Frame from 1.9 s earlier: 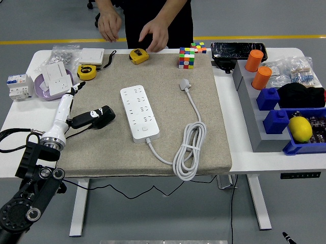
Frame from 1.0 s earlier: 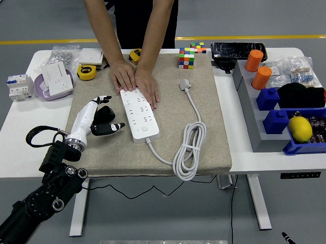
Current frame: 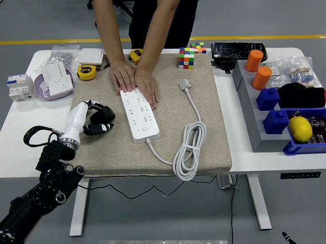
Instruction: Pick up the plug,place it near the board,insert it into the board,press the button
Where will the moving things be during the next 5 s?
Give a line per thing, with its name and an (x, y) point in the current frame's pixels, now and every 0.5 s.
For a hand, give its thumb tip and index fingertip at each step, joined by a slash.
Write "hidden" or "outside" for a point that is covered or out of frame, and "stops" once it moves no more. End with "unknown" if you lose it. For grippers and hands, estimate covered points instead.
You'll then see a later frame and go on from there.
black power adapter plug: (103, 117) (103, 117) (105, 112) (118, 102) (127, 105) (123, 110) (120, 110) stops
left robot hand: (113, 125)/(104, 108) (109, 126)/(101, 110) (111, 121)/(101, 105) (123, 112)/(114, 95) (131, 116)/(123, 97) (128, 120)/(120, 101) (125, 120)/(117, 101) stops

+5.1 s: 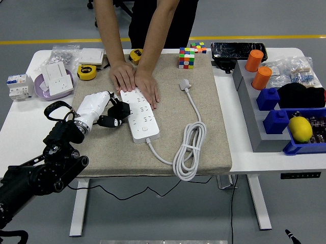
left robot hand: (123, 121)/(117, 103) (125, 120)/(118, 102) (125, 120)/(118, 102) (125, 120)/(118, 102) (124, 121)/(121, 102) (122, 123)/(120, 102) (117, 121)/(112, 100) (114, 86)/(105, 81) (107, 85)/(106, 81) (110, 107)/(110, 104) (129, 110)/(124, 104)

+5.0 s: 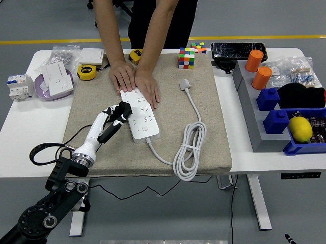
left robot hand: (129, 110)/(124, 104) (135, 108)/(128, 101) (143, 110)/(133, 101) (150, 114)/(141, 103) (152, 116)/(141, 104) (156, 116)/(145, 100) (168, 116)/(157, 94) (158, 138)/(153, 117) (144, 144)/(148, 127) (136, 144)/(142, 127) (152, 124)/(156, 110)

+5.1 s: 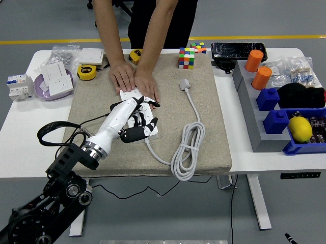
left robot hand: (156, 119)/(160, 106) (161, 130)/(148, 96) (150, 140)/(140, 108) (138, 142)/(139, 125) (136, 142)/(140, 130) (139, 142)/(143, 129) (140, 142)/(144, 129) (140, 142)/(145, 127) (140, 139)/(145, 124) (143, 111)/(142, 93) (142, 86)/(130, 63)

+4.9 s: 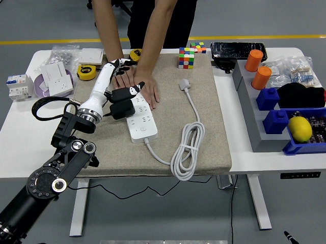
black power adapter plug: (122, 109) (122, 109) (122, 109) (122, 109) (119, 106) (108, 102) (105, 113) (103, 115) stops
left robot hand: (144, 83)/(137, 63) (139, 95)/(117, 68) (135, 118)/(126, 85) (132, 116)/(128, 94) (129, 112)/(124, 96) (120, 105)/(114, 89) (118, 111)/(110, 96) (112, 83)/(98, 70) (37, 61)/(51, 57) (26, 85)/(46, 87) (46, 88)/(56, 91)
human hand on the left: (133, 78)/(133, 89) (133, 78)/(133, 89) (133, 78)/(133, 89) (133, 78)/(133, 89) (133, 78)/(133, 89) (133, 78)/(133, 89) (129, 70)/(130, 80) (107, 14)/(106, 22) outside outside outside
human hand on the right: (138, 88)/(152, 109) (138, 88)/(152, 109) (138, 88)/(152, 109) (138, 88)/(152, 109) (138, 88)/(152, 109) (138, 88)/(152, 109) (137, 83)/(152, 104) (129, 52)/(151, 74) outside outside outside

